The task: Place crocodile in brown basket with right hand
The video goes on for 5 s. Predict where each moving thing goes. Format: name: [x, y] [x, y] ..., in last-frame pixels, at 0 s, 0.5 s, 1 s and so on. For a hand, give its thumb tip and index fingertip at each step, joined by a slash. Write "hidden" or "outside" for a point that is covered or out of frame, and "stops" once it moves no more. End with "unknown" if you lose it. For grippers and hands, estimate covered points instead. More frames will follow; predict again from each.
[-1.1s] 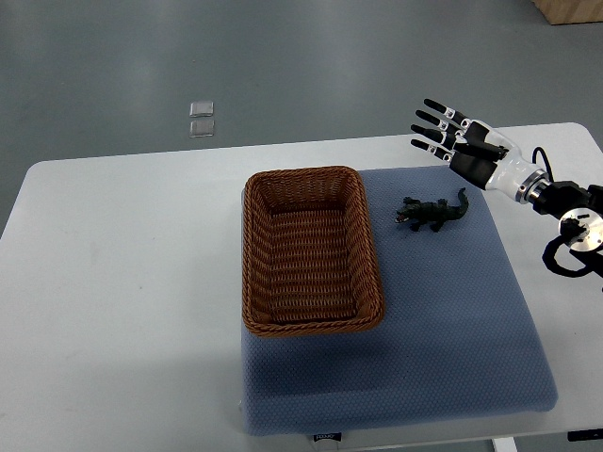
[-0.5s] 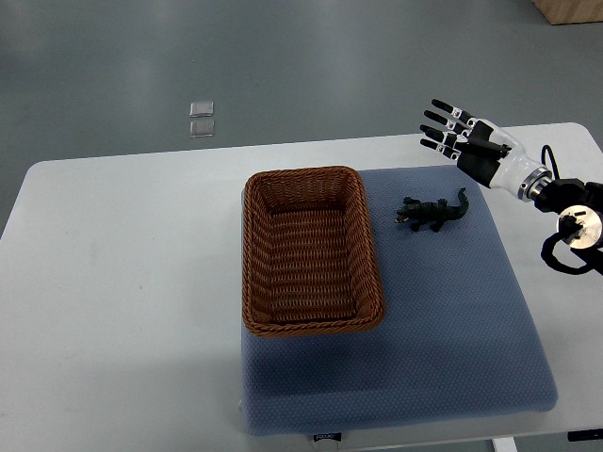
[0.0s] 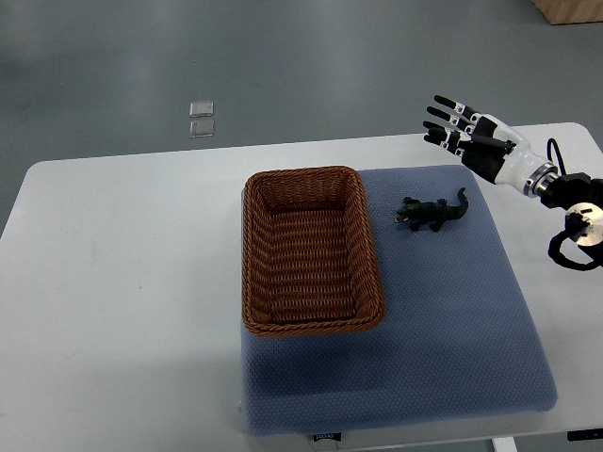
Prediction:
dark green toy crocodile: [432, 212] [432, 212] [432, 212] [432, 212] [432, 212] [432, 212] [429, 209] [428, 203] [427, 197] [415, 175] [383, 136]
white and black robot hand: [448, 138]/[435, 98] [432, 162]/[424, 113] [440, 192]/[415, 138] [453, 210]/[412, 157] [455, 222]/[411, 173] [448, 223]/[406, 181] [446, 221]/[415, 198] [445, 216]/[415, 192] [444, 210]/[415, 186] [435, 189]/[405, 164] [407, 152]/[372, 123]

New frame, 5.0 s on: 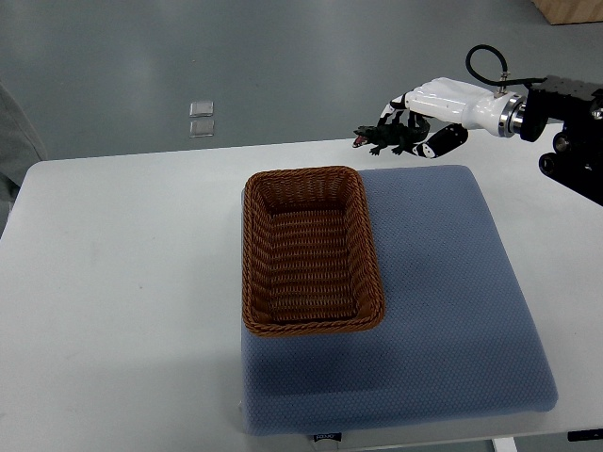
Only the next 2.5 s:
dark green toy crocodile: [391, 135] [312, 154] [283, 190] [292, 231] [309, 265] [314, 275]
white and black robot hand: [415, 151]/[381, 122] [341, 168]/[299, 140] [317, 200]/[273, 173] [324, 229]/[279, 202] [337, 207]/[286, 147] [395, 136]/[369, 81]

